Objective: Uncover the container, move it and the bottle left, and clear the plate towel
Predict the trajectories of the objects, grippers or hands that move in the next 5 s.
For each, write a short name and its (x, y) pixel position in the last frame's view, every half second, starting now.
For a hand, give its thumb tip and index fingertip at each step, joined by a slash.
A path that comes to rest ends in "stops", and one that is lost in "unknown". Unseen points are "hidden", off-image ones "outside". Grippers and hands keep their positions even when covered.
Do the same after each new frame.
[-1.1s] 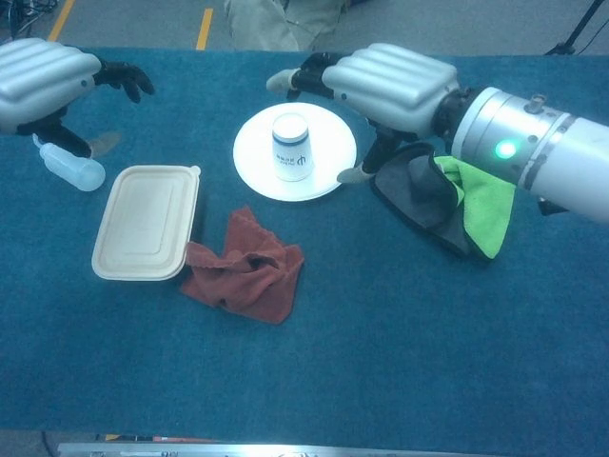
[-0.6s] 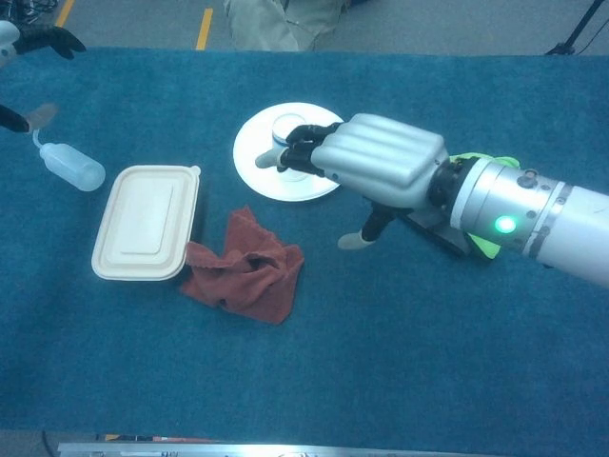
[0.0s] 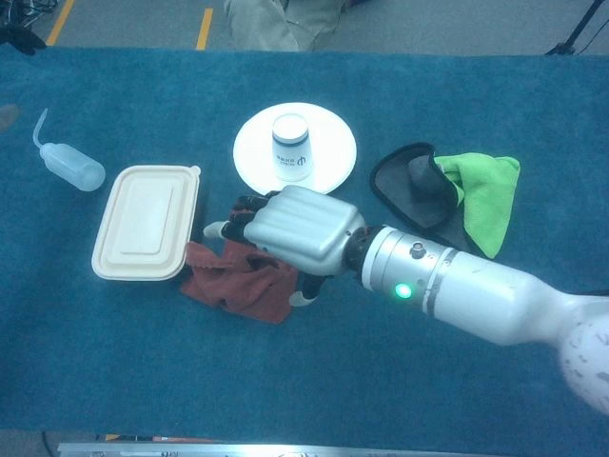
dark red towel: (246, 269) (245, 269) (259, 259) (354, 219) (424, 252) (451, 306) (430, 314) stops
green and gray towel: (451, 195) (451, 195) (451, 195) (451, 195) (451, 195) (451, 195) (451, 195) (451, 195) (448, 196) (445, 208) (455, 255)
left robot hand: (17, 110)/(46, 47) (10, 117)/(40, 52) (8, 122)/(38, 57) (12, 125)/(41, 59) (19, 129)/(47, 62) (32, 134)/(61, 69) (38, 137)/(67, 73) (40, 144)/(69, 80) (40, 149)/(69, 87) stops
right robot hand: (290, 301)/(205, 233) (273, 302)/(219, 259) (293, 269)/(265, 238) (390, 214)/(370, 174) (470, 241)/(448, 201) (503, 288)/(465, 243) (505, 240)/(438, 160) (509, 208)/(446, 127) (501, 211)/(450, 151) (494, 222)/(455, 180) (531, 268)/(477, 215)

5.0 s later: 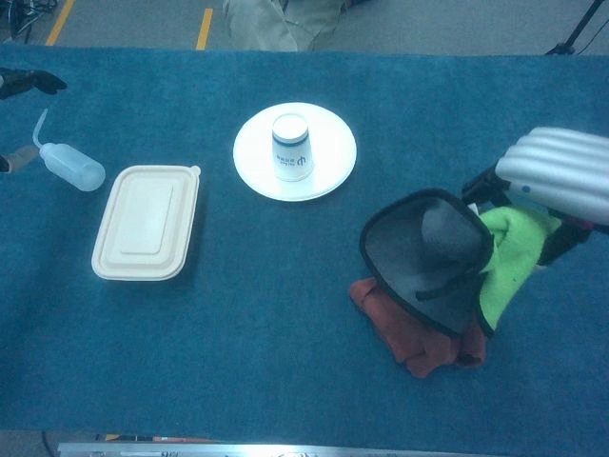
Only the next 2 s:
green and gray towel: (455, 255) (463, 308) (466, 309) stops
left robot hand: (37, 149)/(67, 88) (47, 150)/(77, 89) (45, 144)/(75, 78) (12, 128)/(33, 49) outside
right robot hand: (531, 268)/(477, 215) (525, 322)/(457, 270) (519, 259)/(435, 174) (577, 167)/(539, 70) outside

